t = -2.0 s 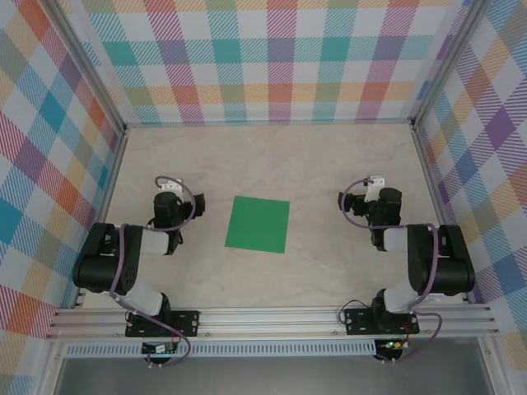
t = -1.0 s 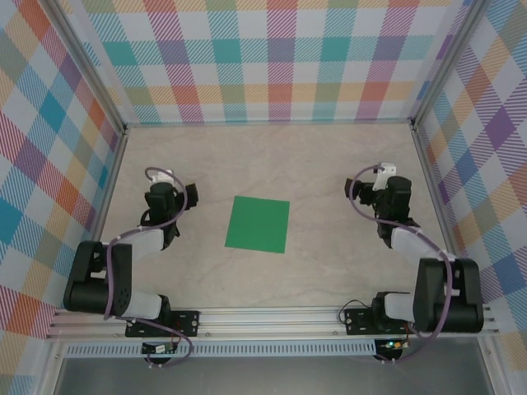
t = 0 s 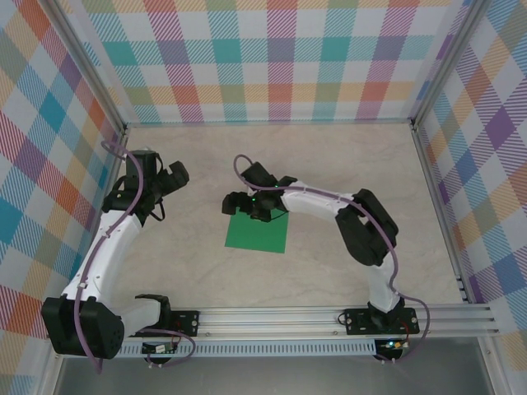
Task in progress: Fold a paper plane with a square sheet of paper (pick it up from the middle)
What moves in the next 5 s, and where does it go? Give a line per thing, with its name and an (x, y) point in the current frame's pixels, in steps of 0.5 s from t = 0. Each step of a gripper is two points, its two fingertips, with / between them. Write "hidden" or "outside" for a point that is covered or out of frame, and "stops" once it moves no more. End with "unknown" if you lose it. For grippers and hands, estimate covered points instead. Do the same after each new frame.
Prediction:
green square paper: (259, 224) (268, 231) (294, 247) (294, 247) (294, 247) (295, 246) (286, 243) (267, 227) (263, 222) (267, 224) (268, 225)
robot's left gripper: (150, 186)/(178, 172) (150, 188)/(178, 174) (156, 188)/(183, 174) (158, 189)/(185, 175) (158, 189)/(186, 175) (159, 190)/(186, 175) (164, 193)/(190, 178) (195, 214)/(214, 198) (222, 217)/(238, 205) (240, 221)/(248, 214) (249, 219)/(253, 216)
robot's right gripper: (228, 211)/(252, 216) (232, 231)/(257, 233) (261, 242)/(290, 240) (275, 241)/(304, 243) (278, 247)/(306, 249) (281, 248)/(306, 250) (282, 244)/(291, 246) (252, 213)/(257, 216) (265, 221)/(278, 227) (269, 221)/(283, 226) (268, 224)/(284, 228)

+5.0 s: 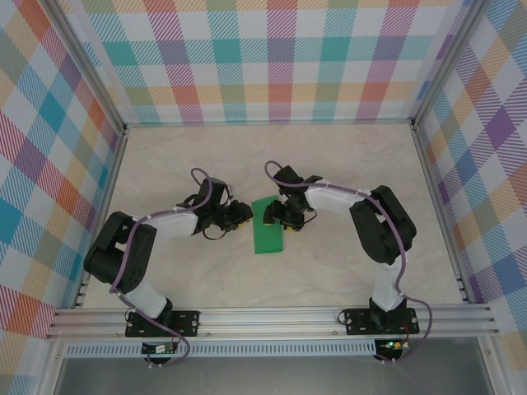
robot's left gripper: (249, 219)/(254, 216) (248, 217)/(251, 215) (256, 211)/(256, 211) (257, 213)/(257, 213) (256, 213)/(257, 213) (256, 213)/(257, 213) (255, 214)/(255, 213) (256, 202)/(256, 202) (256, 205)/(256, 205) stops

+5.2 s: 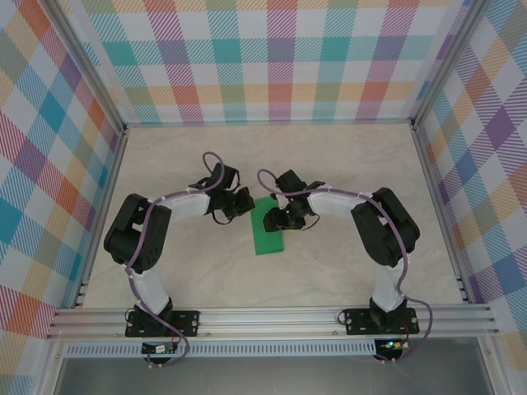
robot's right gripper: (268, 231)/(282, 230) (268, 231)/(282, 230) (267, 227)/(282, 227) (272, 219)/(282, 223) (273, 220)/(283, 223) (271, 221)/(283, 224) (270, 223)/(283, 224) (271, 225)/(284, 225) stops

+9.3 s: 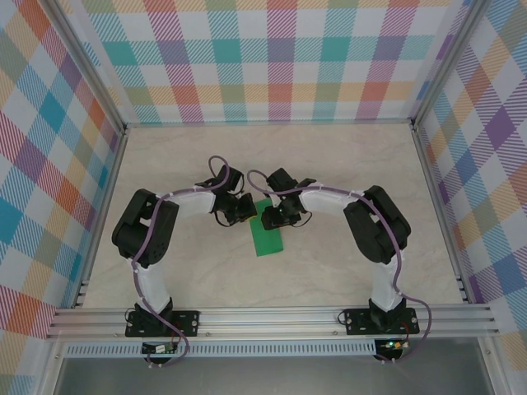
robot's right gripper: (266, 228)/(277, 225) (266, 216)/(277, 218) stops

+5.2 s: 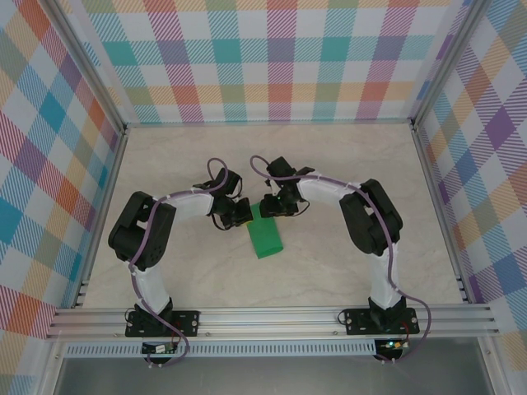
robot's right gripper: (264, 216)/(276, 215) (263, 206)/(265, 207) (261, 219)/(262, 219) (273, 223)/(274, 223) (271, 208)/(272, 208) (261, 216)/(262, 216) (274, 202)/(275, 203) (259, 205)/(260, 205) (275, 193)/(276, 193) (263, 217)/(263, 217) (270, 234)/(270, 234)

